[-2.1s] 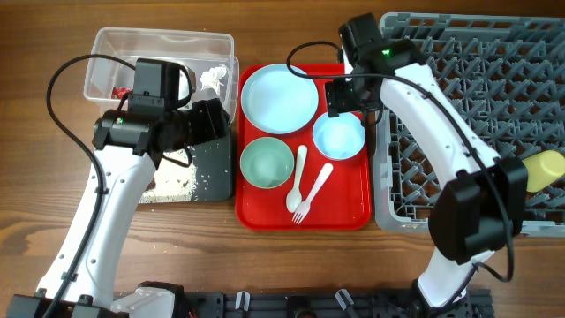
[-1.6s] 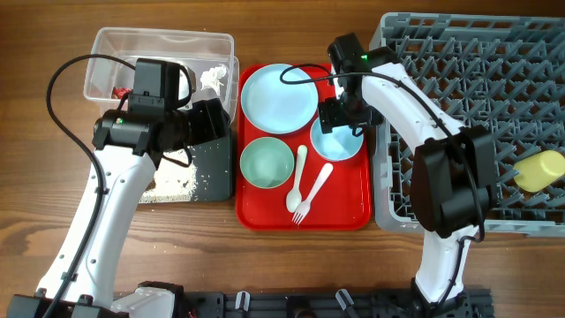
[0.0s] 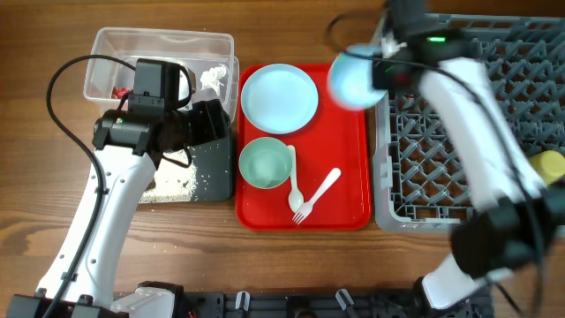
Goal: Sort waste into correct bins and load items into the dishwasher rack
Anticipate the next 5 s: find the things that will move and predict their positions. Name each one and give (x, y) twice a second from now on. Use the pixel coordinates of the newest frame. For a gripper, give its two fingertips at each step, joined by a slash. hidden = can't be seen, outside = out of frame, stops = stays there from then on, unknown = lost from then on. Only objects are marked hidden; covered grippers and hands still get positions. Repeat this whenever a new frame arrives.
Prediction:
small light blue bowl: (358, 78) (486, 21) hidden hidden (542, 72) hidden hidden (517, 79) stops
green bowl: (266, 163) (266, 163) (266, 163) (266, 163) (266, 163) (266, 163) (266, 163) (266, 163) (266, 163) (278, 144) (290, 125)
robot's left gripper: (194, 130)/(228, 120) (194, 129)/(228, 119) (194, 129)/(228, 119) (194, 129)/(228, 119) (194, 129)/(228, 119) (194, 129)/(228, 119) (191, 133)/(226, 122) (137, 164)/(172, 132) stops
robot's right gripper: (399, 67)/(399, 67) (540, 30)/(541, 30) outside outside (563, 73)/(563, 73) (501, 65)/(536, 62) (395, 65)/(431, 62) (286, 143)/(315, 136) (285, 155)/(291, 154) (292, 157)/(292, 157) (313, 130)/(313, 130)

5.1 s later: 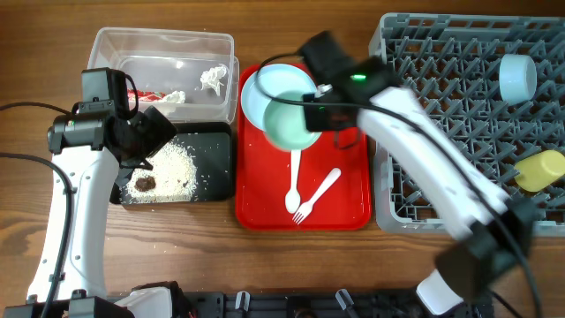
green bowl: (292, 121) (332, 101) (359, 92) (424, 52) hidden (500, 44) (473, 48) (447, 51) hidden hidden hidden
robot's right gripper: (326, 116)/(327, 116) (370, 105)/(370, 105) (378, 103)/(378, 103) (508, 40)/(508, 40) outside (519, 46)/(519, 46) (474, 58)/(474, 58) (435, 84)/(457, 81) (423, 45)/(423, 45) (410, 51)/(410, 51) (446, 48)/(446, 48)

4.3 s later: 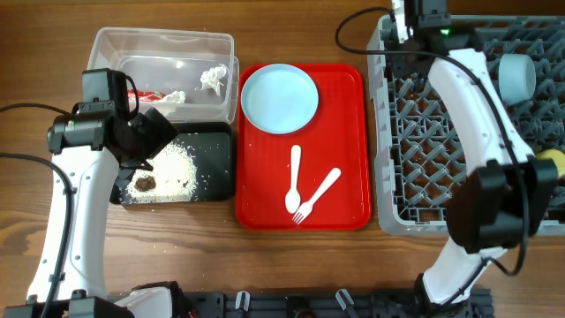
green bowl: hidden hidden (457, 44) (457, 44) hidden hidden (460, 42) (468, 42) hidden (478, 47) (459, 52)
robot's right gripper: (411, 55)/(411, 54) (427, 46)/(428, 46) (449, 54)/(450, 54) (421, 55)/(433, 51) (413, 51)/(424, 47) (420, 55)/(431, 52) (458, 52)/(465, 51) (458, 40)/(471, 39) (509, 41)/(519, 44) (473, 46)/(482, 47) (459, 49)/(473, 49)

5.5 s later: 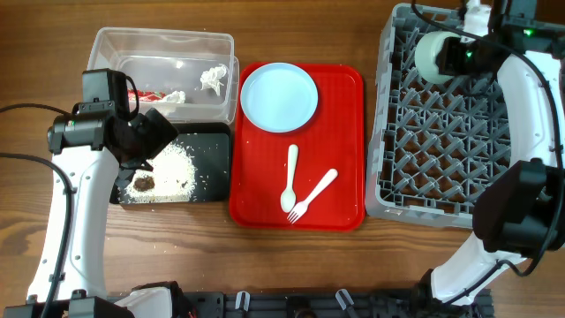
light blue plate: (279, 97) (279, 97) (279, 97) (279, 100) (322, 73) (401, 44) (503, 88) (492, 93) (488, 95) stops
robot's right gripper: (428, 63)/(444, 64) (317, 82)/(342, 82) (304, 100)/(324, 105) (312, 114)/(316, 115) (333, 96)/(333, 96) (468, 32)/(468, 32) (554, 81)/(555, 81) (532, 112)/(532, 112) (481, 98)/(501, 100) (460, 84)/(499, 89) (349, 131)/(374, 131)

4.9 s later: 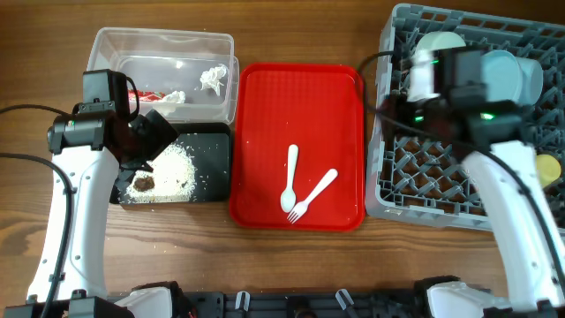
white plastic fork: (312, 196) (312, 196) (312, 196) (311, 194) (318, 184) (326, 174) (327, 172) (327, 174) (327, 176) (327, 177) hidden
robot's right gripper: (373, 116)/(400, 116) (303, 171)/(329, 177) (297, 189)/(317, 199) (296, 191)/(312, 201) (309, 189)/(315, 194) (327, 172)/(332, 174) (315, 175)/(328, 181) (317, 186)/(329, 192) (316, 190)/(325, 194) (317, 190)/(325, 192) (351, 150)/(360, 152)

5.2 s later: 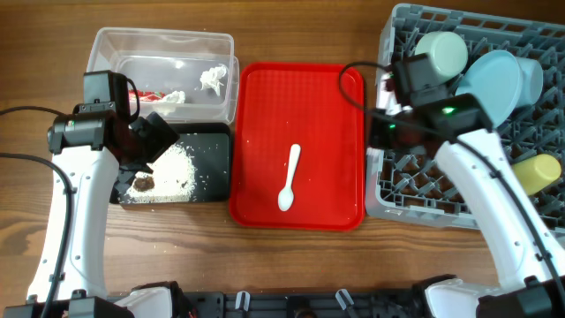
white plastic fork: hidden (398, 135) (394, 144) (388, 148) (388, 149) (389, 153) (390, 159) hidden hidden hidden hidden
robot's right gripper: (374, 135)/(383, 137) (391, 151)/(400, 152) (388, 156)/(405, 158) (379, 134)/(380, 134) (370, 152)/(370, 152) (380, 163)/(380, 163) (383, 165)/(384, 165) (387, 167)/(388, 167) (312, 143)/(333, 143) (276, 184)/(301, 186) (279, 197)/(299, 200)

